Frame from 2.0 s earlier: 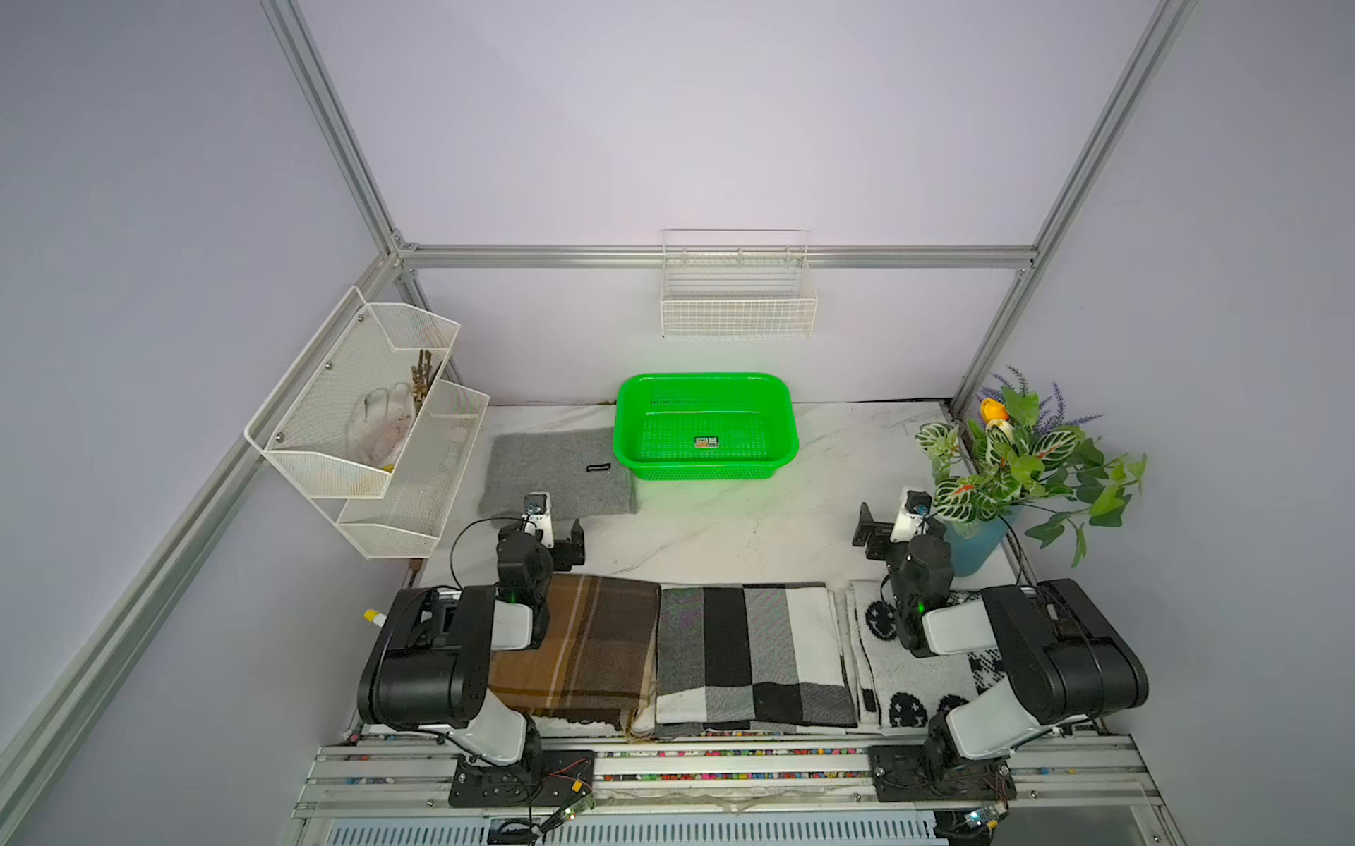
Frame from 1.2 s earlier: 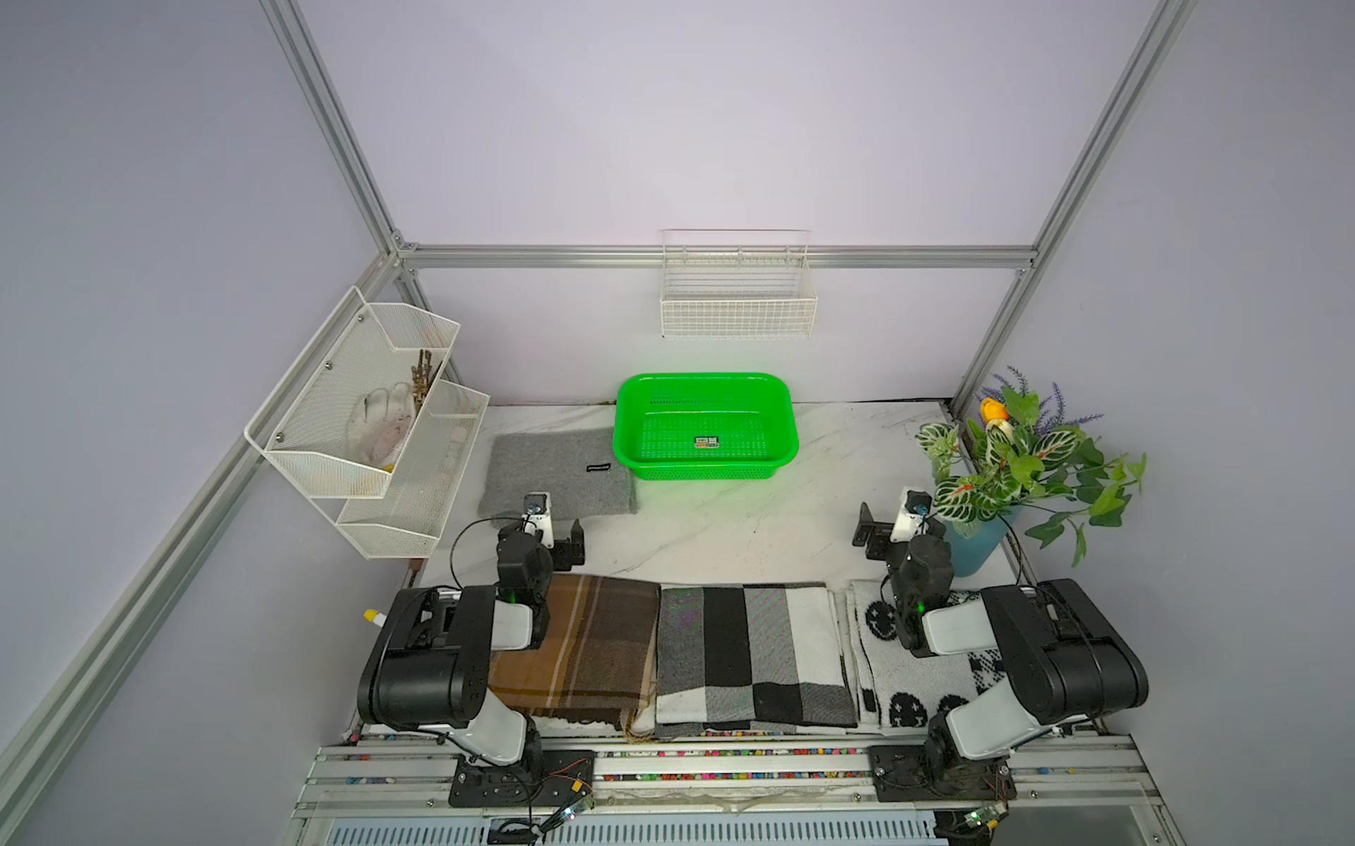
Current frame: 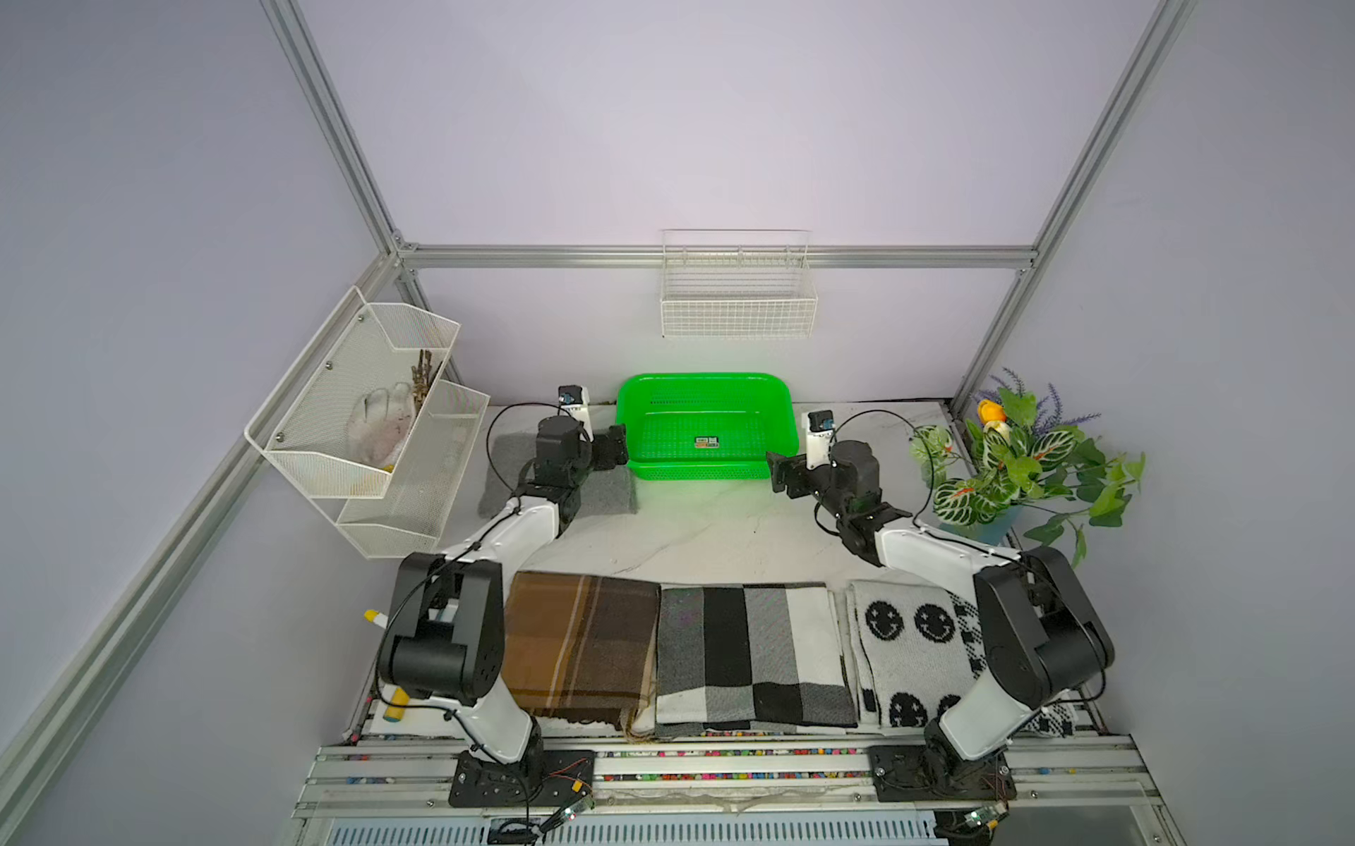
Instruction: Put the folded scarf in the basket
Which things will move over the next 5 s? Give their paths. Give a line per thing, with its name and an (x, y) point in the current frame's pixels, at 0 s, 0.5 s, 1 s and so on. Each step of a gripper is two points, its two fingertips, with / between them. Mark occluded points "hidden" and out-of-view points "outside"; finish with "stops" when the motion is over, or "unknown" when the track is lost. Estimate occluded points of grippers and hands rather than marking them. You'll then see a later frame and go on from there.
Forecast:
green plastic basket: (705, 425) (705, 425) (705, 425) (707, 429) (726, 455) (730, 481) (734, 495) stops
robot's left gripper: (580, 429)/(623, 426) (598, 421)/(629, 416) (611, 429)/(633, 426) (623, 431)/(629, 430) (641, 457)/(647, 456) (641, 487)/(647, 486) (640, 504)/(654, 503) (635, 511)/(661, 510) (609, 522)/(638, 521) (653, 599)/(681, 603) (654, 626)/(685, 630)
robot's right gripper: (769, 452)/(811, 444) (761, 420)/(797, 418) (772, 422)/(795, 422) (784, 433)/(795, 434) (809, 464)/(820, 465) (817, 489)/(827, 489) (811, 501)/(835, 500) (811, 495)/(841, 494) (805, 552)/(832, 549) (800, 602)/(831, 599) (806, 617)/(847, 617)

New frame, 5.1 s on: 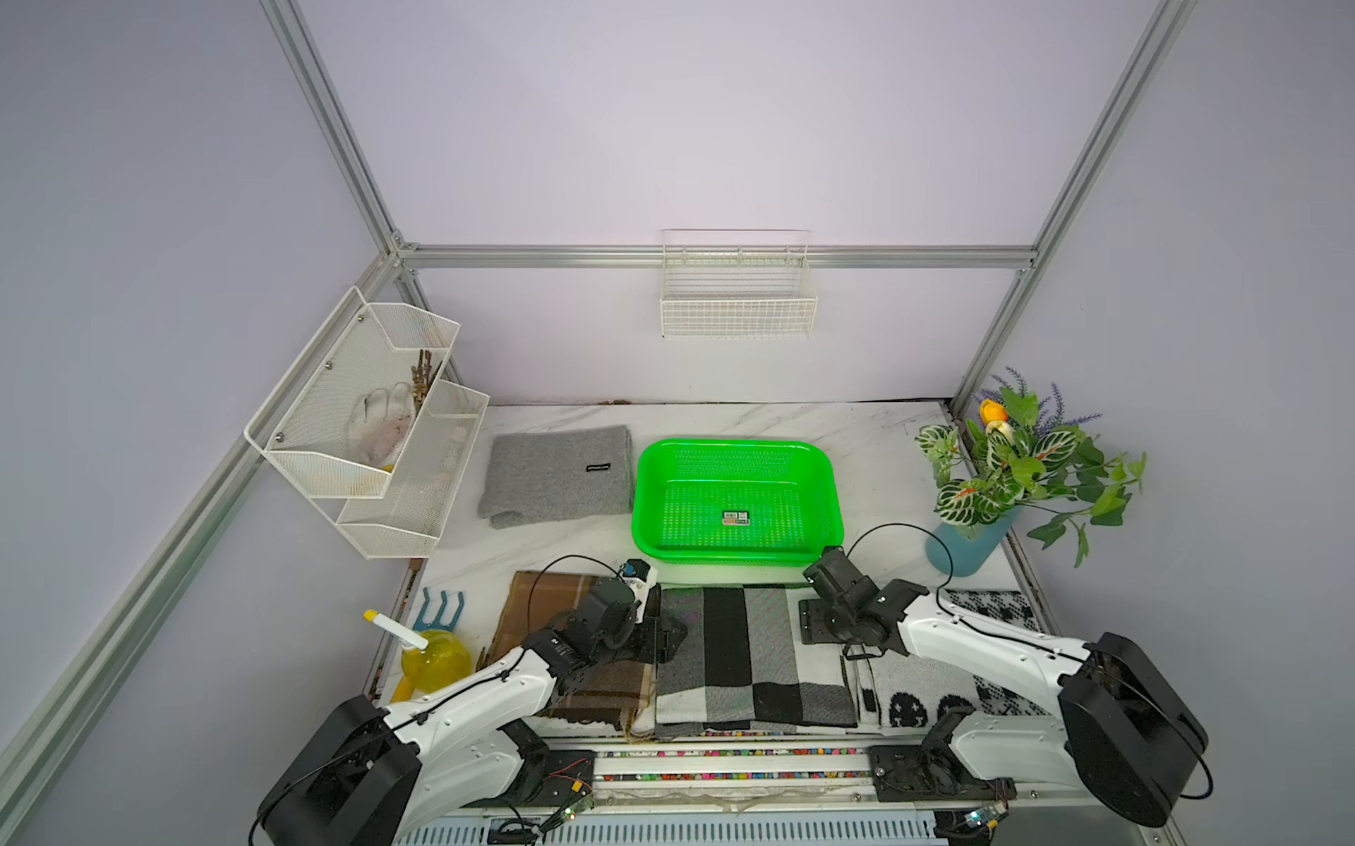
robot's left gripper: (655, 627)/(685, 631) (657, 632)/(688, 637) (670, 629)/(701, 634) (689, 629)/(707, 633) (694, 633)/(705, 635) (698, 636)/(702, 637) (704, 618)/(708, 619) (700, 627)/(704, 628) (700, 628)/(704, 629) (701, 630)/(705, 631) (709, 604)/(713, 605)
robot's right gripper: (804, 621)/(845, 620) (796, 623)/(831, 622) (795, 620)/(815, 620) (798, 626)/(816, 625) (793, 621)/(816, 620) (784, 626)/(788, 626) (784, 608)/(789, 607) (790, 620)/(796, 620) (785, 630)/(814, 627) (780, 630)/(784, 630) (777, 608)/(782, 607)

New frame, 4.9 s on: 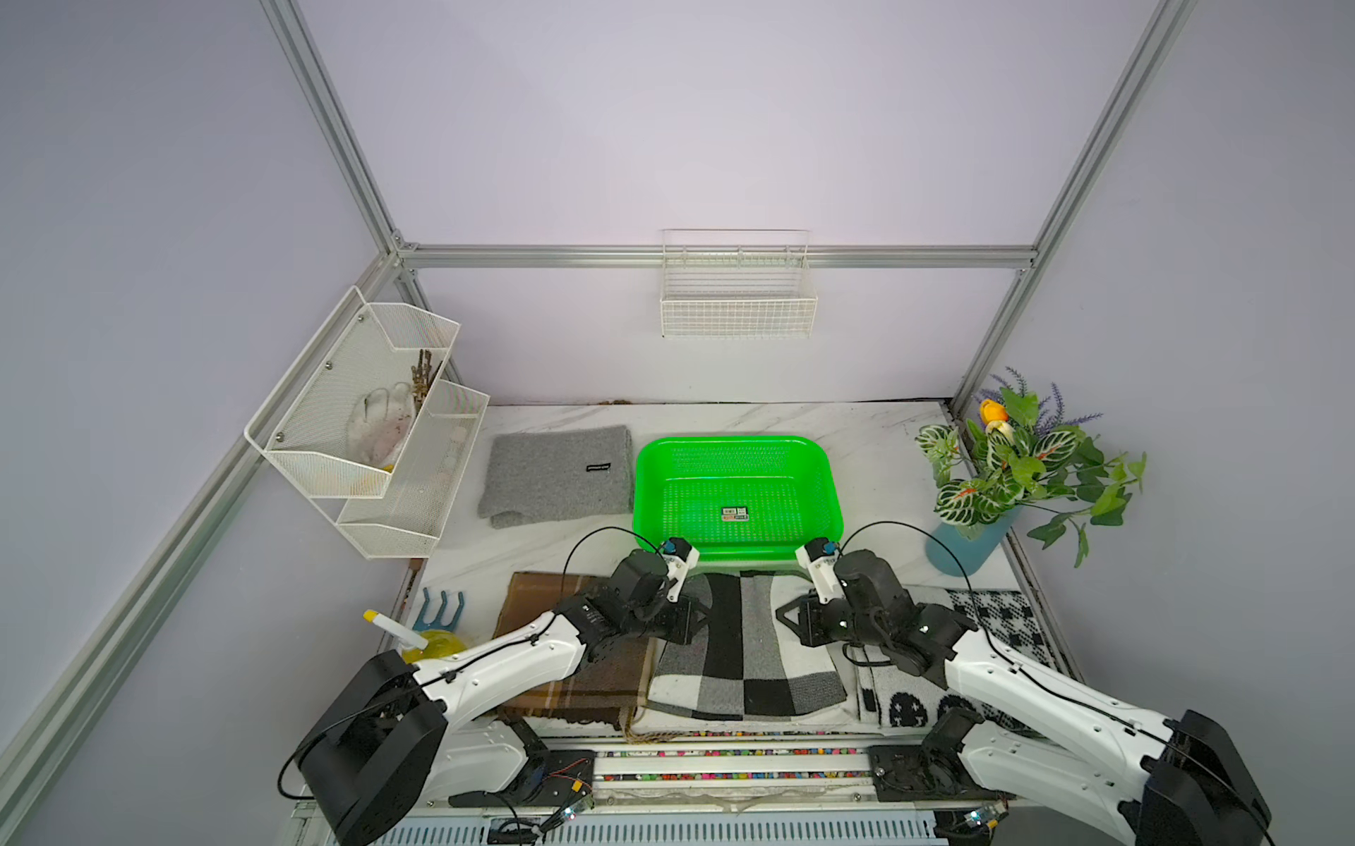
black, grey and white checked scarf: (745, 645) (747, 614) (741, 538) (736, 492) (733, 504) stops
robot's left gripper: (706, 614)/(710, 615) (710, 587)/(714, 589) (709, 505)/(713, 506) (702, 459)/(706, 458) (700, 485)/(704, 484) (695, 492)/(699, 491) (679, 496)/(696, 493) (664, 476)/(688, 474) (723, 520)/(753, 527) (811, 637)/(844, 652) (844, 627)/(880, 639)
robot's right gripper: (778, 614)/(783, 613) (785, 594)/(790, 592) (771, 514)/(777, 513) (769, 463)/(775, 463) (767, 493)/(772, 493) (772, 499)/(779, 498) (768, 499)/(790, 494) (779, 489)/(805, 484) (804, 500)/(833, 496) (821, 494)/(851, 491) (825, 491)/(855, 488)

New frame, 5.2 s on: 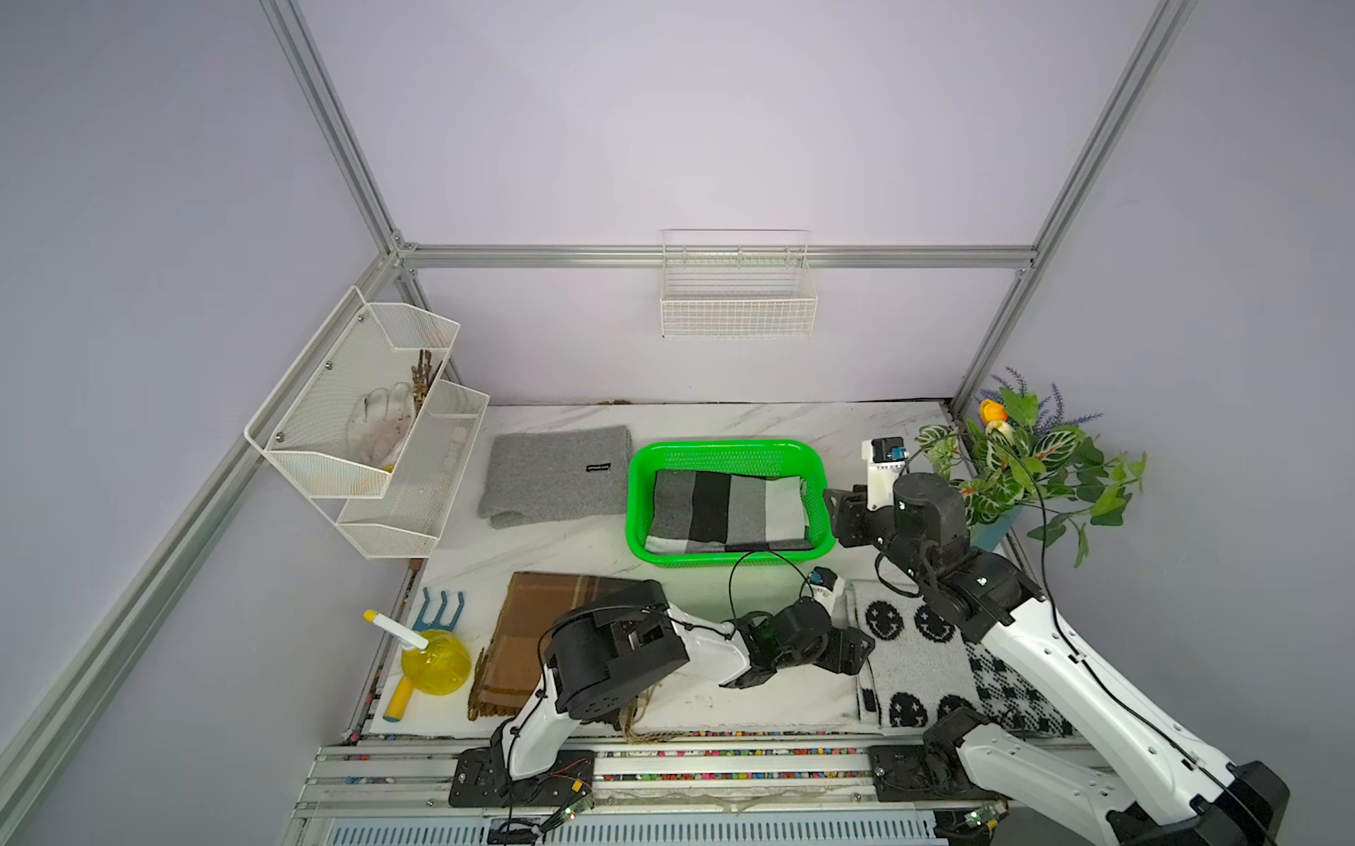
smiley and houndstooth scarf: (955, 660) (955, 660) (914, 656) (836, 644) (770, 634) (745, 630) stops
robot's left gripper: (838, 633)/(874, 645) (861, 642)/(889, 652) (866, 653)/(867, 654) (748, 633)/(750, 633) (680, 631)/(682, 631) (667, 627)/(668, 627) (667, 628)/(671, 628) (669, 629)/(676, 629) (675, 630)/(679, 630) (680, 629)/(682, 629) (695, 610)/(697, 611)
robot's right gripper: (825, 491)/(854, 488) (823, 491)/(851, 488) (823, 491)/(849, 488) (812, 498)/(837, 494) (798, 550)/(825, 547) (802, 589)/(831, 588) (797, 616)/(827, 618) (788, 620)/(816, 621) (784, 622)/(792, 622) (788, 614)/(792, 614) (790, 597)/(794, 596)

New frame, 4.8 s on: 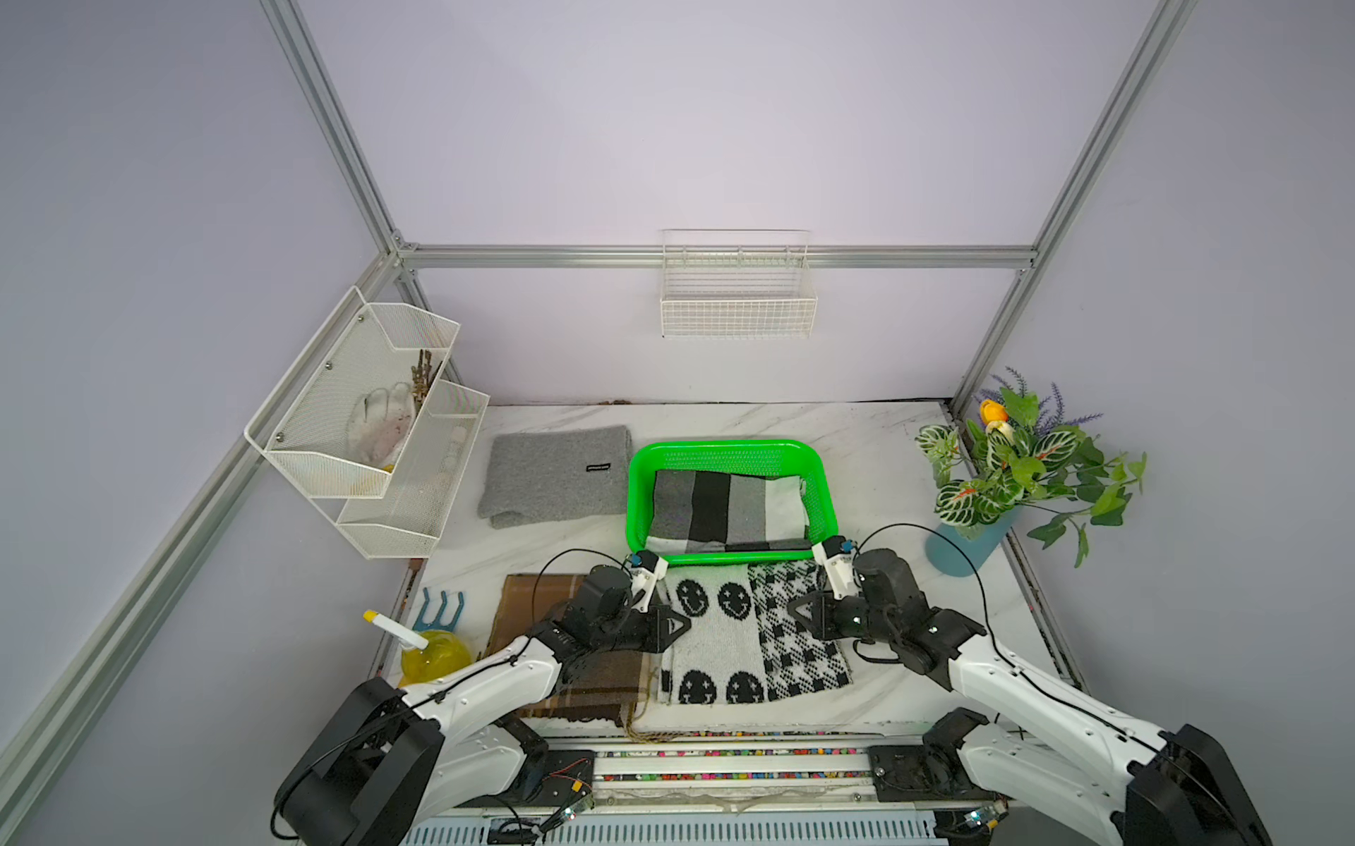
smiley and houndstooth scarf: (749, 632) (752, 613) (747, 541) (736, 496) stops
robot's left gripper: (687, 624)/(689, 624) (696, 590)/(698, 590) (704, 527)/(705, 527) (689, 476)/(690, 475) (681, 487)/(683, 487) (675, 493)/(677, 492) (654, 498)/(672, 495) (643, 488)/(663, 485) (637, 506)/(657, 503) (633, 558)/(653, 556) (624, 569)/(641, 567)
robot's right gripper: (789, 608)/(794, 608) (788, 572)/(792, 571) (773, 513)/(779, 512) (765, 471)/(771, 471) (770, 481)/(776, 481) (777, 494)/(783, 493) (776, 493)/(796, 490) (787, 475)/(815, 472) (739, 513)/(763, 504) (692, 598)/(715, 583) (655, 641)/(677, 626)

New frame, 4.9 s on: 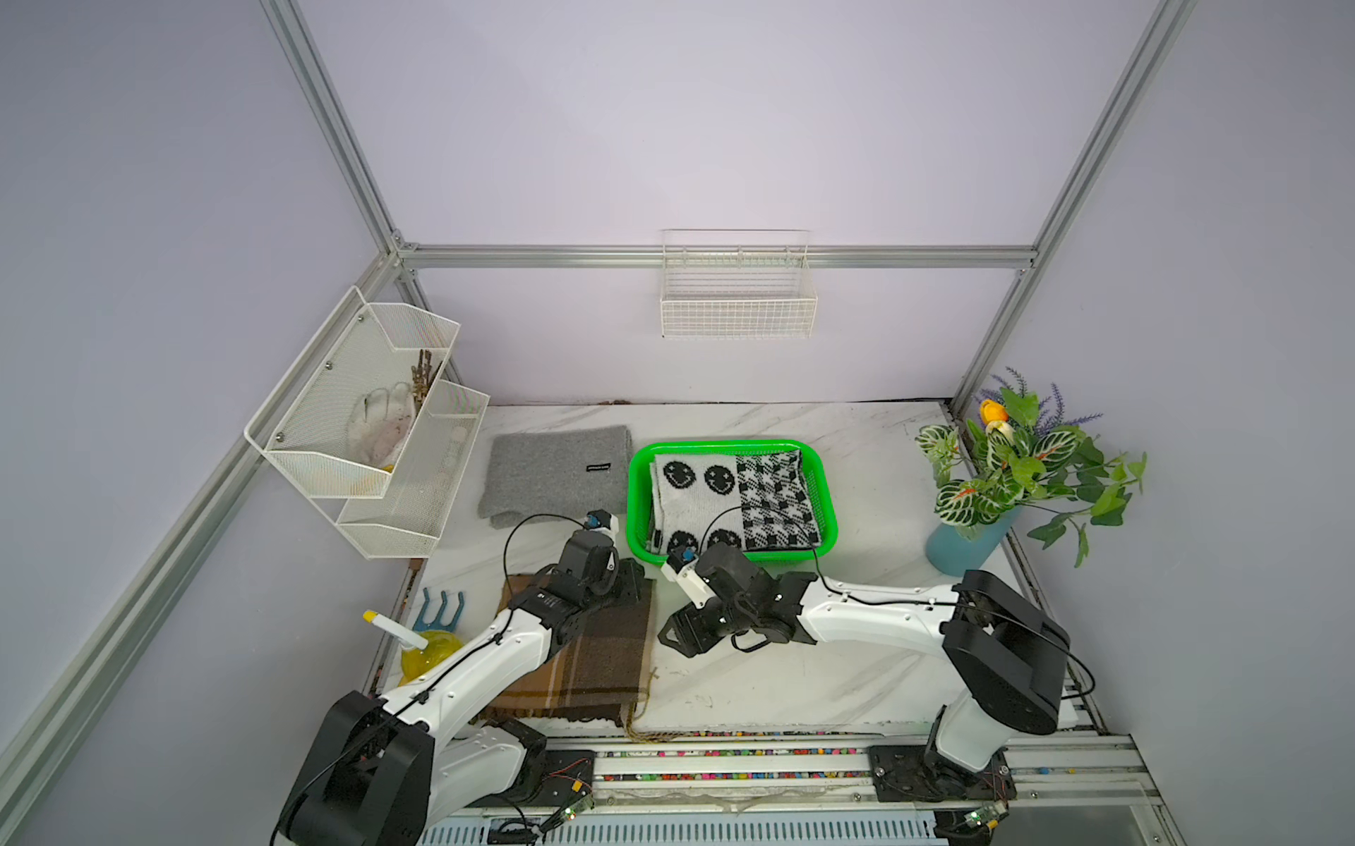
brown plaid fringed scarf: (567, 647) (567, 647) (566, 647) (571, 650) (614, 642) (665, 633) (697, 632) stops
robot's left gripper: (626, 573)/(643, 571) (622, 568)/(639, 566) (613, 565)/(630, 563) (616, 560)/(633, 558) (623, 565)/(640, 563) (620, 578)/(641, 575) (600, 607)/(627, 602) (617, 611)/(644, 607) (622, 612)/(650, 608) (643, 604)/(669, 602) (626, 617)/(649, 614)
robot's right gripper: (660, 638)/(682, 622) (638, 653)/(661, 640) (622, 651)/(641, 642) (624, 664)/(625, 664) (688, 634)/(690, 633) (734, 635)/(735, 634) (765, 620)/(766, 620) (761, 622)/(779, 618) (752, 626)/(774, 623) (737, 629)/(758, 625) (742, 632)/(754, 630)

